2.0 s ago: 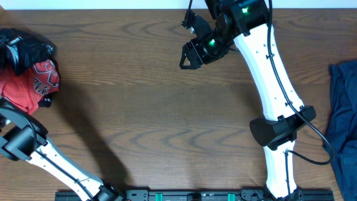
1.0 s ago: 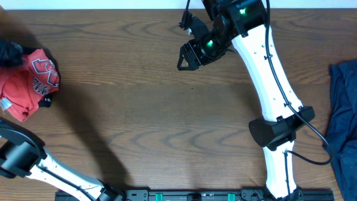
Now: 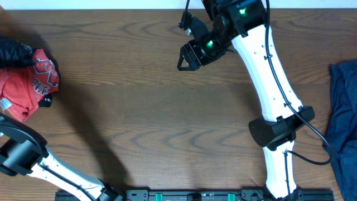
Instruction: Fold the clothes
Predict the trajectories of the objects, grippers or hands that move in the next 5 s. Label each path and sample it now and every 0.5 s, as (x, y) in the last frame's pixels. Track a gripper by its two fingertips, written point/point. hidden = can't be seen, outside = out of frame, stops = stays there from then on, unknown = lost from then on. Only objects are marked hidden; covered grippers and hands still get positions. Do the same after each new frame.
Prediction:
black printed garment: (12, 52) (14, 55) (14, 64) (13, 74) (14, 75) stops
robot's left gripper: outside outside outside outside outside outside outside (12, 54)/(13, 53) (21, 70)/(21, 70) (26, 68)/(26, 67) (8, 49)/(8, 48)
robot's right gripper: (179, 68)/(192, 63) (177, 70)/(189, 64) (173, 72)/(185, 67) (170, 74)/(185, 67) (167, 75)/(187, 65) (169, 84)/(189, 74) (166, 86)/(186, 76) (170, 89)/(187, 80) (170, 90)/(187, 81) (169, 90)/(189, 81) (178, 84)/(199, 73)

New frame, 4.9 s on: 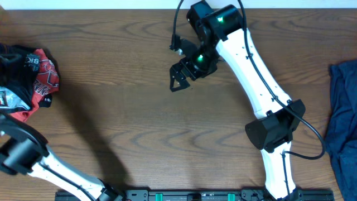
robot's left gripper: (17, 55)/(17, 54) (14, 43)/(16, 41) (76, 46)/(79, 45) (69, 65)/(82, 63) (54, 68)/(97, 60) (54, 68)/(97, 60) (54, 68)/(97, 60) (55, 61)/(97, 52) (57, 75)/(96, 66) (71, 95)/(104, 87) (82, 113)/(112, 105)
robot's right gripper: (173, 89)/(193, 78) (226, 56)/(254, 48) (260, 41)/(296, 33) (266, 34)/(305, 25) stops

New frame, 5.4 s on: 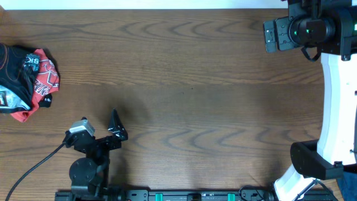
robot's left gripper: (86, 118)/(114, 110) (88, 121)/(116, 113) (92, 124)/(118, 115) (93, 124)/(119, 116) (92, 124)/(119, 116) (91, 123)/(120, 117) stops
robot's right gripper: (267, 36)/(306, 27) (267, 36)/(306, 27) (267, 36)/(306, 27) (267, 36)/(306, 27) (267, 36)/(306, 27) (267, 36)/(306, 27) (267, 36)/(306, 27) (267, 36)/(306, 27) (267, 36)/(306, 27) (267, 35)/(306, 26) (269, 11)/outside

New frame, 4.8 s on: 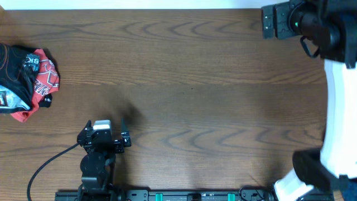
robot's right gripper: (262, 15)/(303, 6) (282, 59)/(331, 48) (252, 104)/(285, 94) (247, 120)/(277, 108) (240, 122)/(267, 111) (235, 126)/(262, 114) (251, 119)/(280, 112) stops

